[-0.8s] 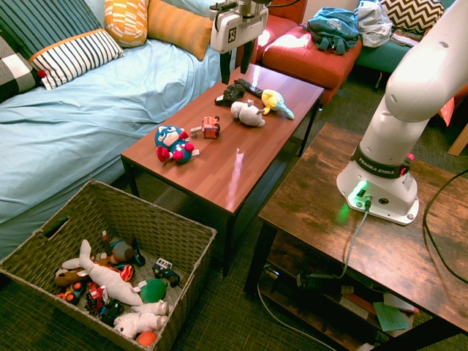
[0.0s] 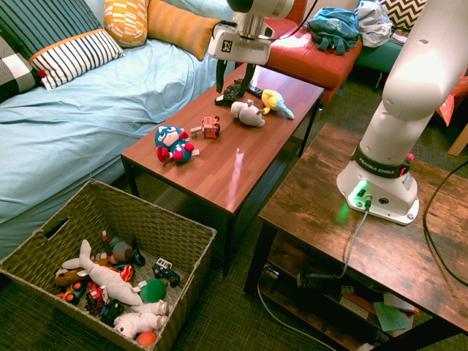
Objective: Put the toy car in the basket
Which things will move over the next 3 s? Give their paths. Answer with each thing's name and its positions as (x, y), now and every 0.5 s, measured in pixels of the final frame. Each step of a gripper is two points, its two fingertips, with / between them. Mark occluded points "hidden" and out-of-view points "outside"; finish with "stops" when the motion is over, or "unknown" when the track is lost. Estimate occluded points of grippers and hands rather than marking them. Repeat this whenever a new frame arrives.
orange toy forklift: (208, 128) (208, 128) (208, 128) (208, 128) (206, 122) (185, 122) (149, 153)
robot gripper: (219, 92)/(241, 96) (203, 106)/(227, 107) (200, 116)/(222, 117) (198, 125)/(218, 125) (197, 118)/(214, 119) (174, 117)/(193, 116) (136, 151)/(157, 145)

